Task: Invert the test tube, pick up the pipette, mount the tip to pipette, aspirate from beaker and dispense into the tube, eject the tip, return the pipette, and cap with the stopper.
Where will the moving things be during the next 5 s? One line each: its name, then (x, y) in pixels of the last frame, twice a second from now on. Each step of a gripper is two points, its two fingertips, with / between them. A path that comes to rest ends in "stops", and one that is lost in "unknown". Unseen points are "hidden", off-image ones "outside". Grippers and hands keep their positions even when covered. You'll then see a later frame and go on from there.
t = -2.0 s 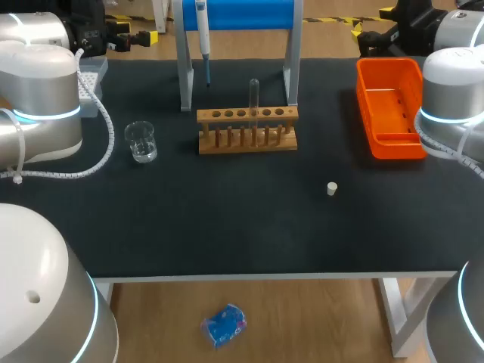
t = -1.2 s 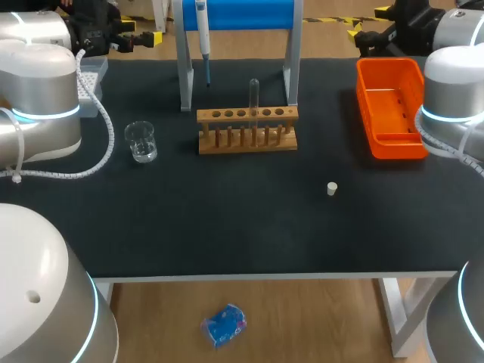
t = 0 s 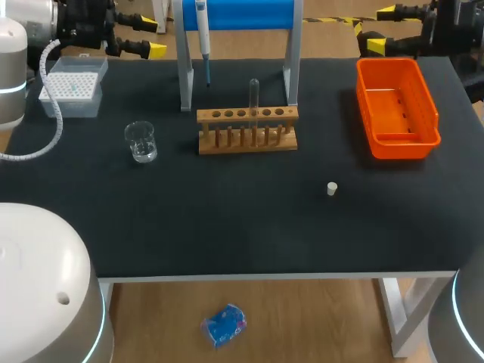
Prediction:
robot's left gripper: (158, 27)/(165, 47) (167, 46)/(174, 69) (182, 62)/(190, 84) (182, 62)/(190, 84) (182, 62)/(190, 84) (192, 65)/(201, 89) (206, 68)/(214, 91) stops
robot's right gripper: (365, 42)/(373, 17) (352, 74)/(354, 48) (339, 98)/(336, 71) (326, 106)/(323, 81) (298, 109)/(295, 83) (282, 102)/(278, 77) (276, 102)/(270, 77) (268, 106)/(263, 81) (250, 104)/(246, 83) (246, 100)/(243, 90) (244, 98)/(243, 92)

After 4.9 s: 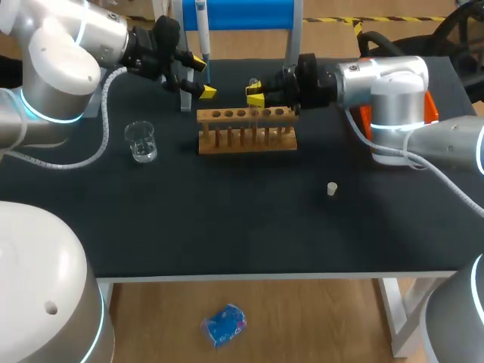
clear glass test tube: (254, 107) (254, 103) (255, 96) (256, 88) (256, 81) (268, 85) (276, 92) (283, 89) (285, 87) (288, 85) (285, 95)
robot's left gripper: (206, 68)/(214, 91) (206, 68)/(214, 91) (206, 68)/(214, 91) (206, 68)/(214, 91) (206, 68)/(214, 91) (214, 53)/(221, 82) (217, 54)/(222, 91) (227, 50)/(229, 94) (236, 64)/(234, 106) (239, 70)/(234, 107) (256, 89)/(248, 120)
robot's right gripper: (244, 99)/(243, 93) (245, 92)/(244, 87) (247, 86)/(245, 81) (248, 77)/(246, 72) (249, 69)/(248, 63) (260, 62)/(258, 57) (268, 63)/(265, 61) (274, 56)/(271, 59) (274, 55)/(272, 61) (275, 52)/(273, 60) (271, 63)/(270, 71)

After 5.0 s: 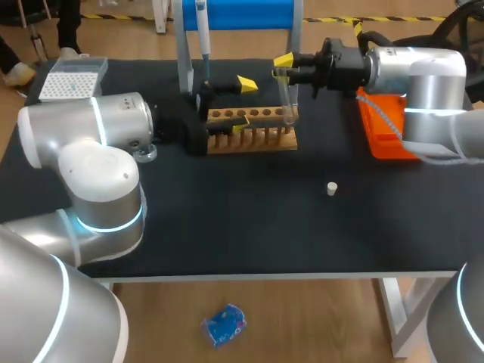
clear glass test tube: (285, 95) (283, 96) (278, 97) (275, 98) (274, 98) (271, 95) (269, 93) (259, 88) (259, 92) (262, 85) (261, 81)
robot's left gripper: (256, 89)/(248, 120) (277, 94)/(269, 123) (283, 93)/(275, 122) (286, 91)/(278, 120) (285, 94)/(280, 116) (286, 99)/(283, 109) (283, 101)/(282, 107) (270, 88)/(270, 97) (265, 85)/(266, 94) (272, 78)/(274, 88) (275, 75)/(278, 84)
robot's right gripper: (271, 63)/(270, 71) (268, 64)/(267, 71) (263, 66)/(262, 74) (259, 67)/(258, 74) (257, 69)/(256, 77) (257, 70)/(256, 77) (258, 63)/(256, 80) (279, 46)/(272, 70) (290, 48)/(283, 55) (300, 74)/(295, 63) (302, 89)/(299, 62)

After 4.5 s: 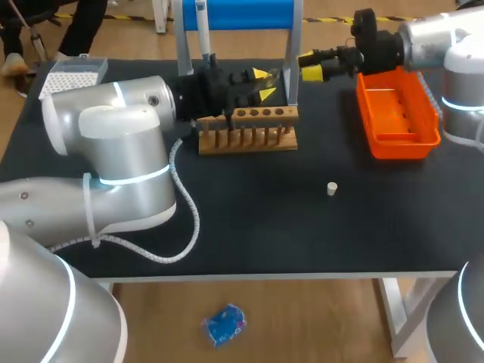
clear glass test tube: (262, 85) (261, 81) (260, 78) (258, 78) (257, 80) (257, 81) (256, 81) (256, 82) (256, 85) (256, 92) (256, 95)
robot's left gripper: (272, 78)/(274, 88) (275, 75)/(278, 84) (268, 62)/(271, 69) (264, 62)/(267, 69) (264, 66)/(266, 72) (263, 66)/(266, 72) (263, 66)/(265, 73) (262, 68)/(265, 74) (261, 71)/(264, 77) (262, 78)/(264, 83) (261, 83)/(264, 89)
robot's right gripper: (300, 74)/(295, 63) (302, 89)/(299, 62) (307, 119)/(298, 86) (305, 120)/(298, 90) (303, 121)/(296, 92) (302, 122)/(294, 94) (296, 118)/(289, 92) stops

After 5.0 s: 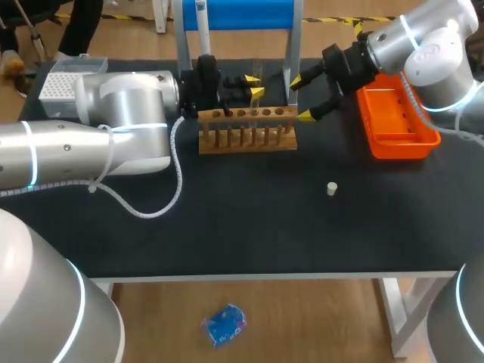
robot's left gripper: (261, 83)/(264, 89) (259, 89)/(262, 95) (259, 90)/(262, 97) (244, 76)/(257, 100) (219, 71)/(235, 94) (196, 71)/(219, 94) (195, 73)/(218, 95) (175, 73)/(201, 94) (120, 74)/(151, 90) (104, 76)/(136, 90) (81, 72)/(114, 80)
robot's right gripper: (296, 119)/(289, 92) (296, 119)/(289, 92) (296, 119)/(289, 92) (296, 119)/(289, 92) (296, 119)/(289, 92) (296, 119)/(289, 92) (296, 119)/(289, 92) (296, 119)/(289, 92) (292, 124)/(286, 97) (296, 143)/(291, 115) (300, 157)/(291, 128)

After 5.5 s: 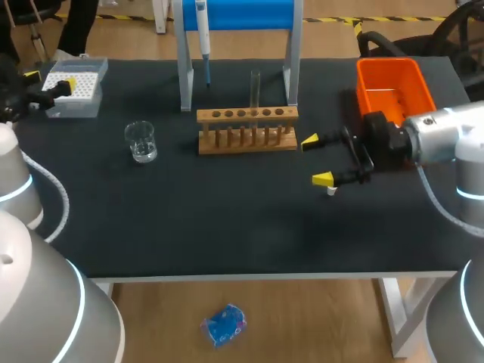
robot's left gripper: (40, 74)/(72, 79) (35, 77)/(66, 80) (31, 79)/(63, 85) (39, 82)/(67, 92) (49, 82)/(74, 92) (54, 78)/(78, 87) (61, 79)/(78, 85) (66, 78)/(78, 82) (69, 79)/(76, 82) (72, 82)/(76, 83) (73, 82)/(76, 82)
robot's right gripper: (309, 178)/(299, 149) (312, 193)/(303, 162) stops

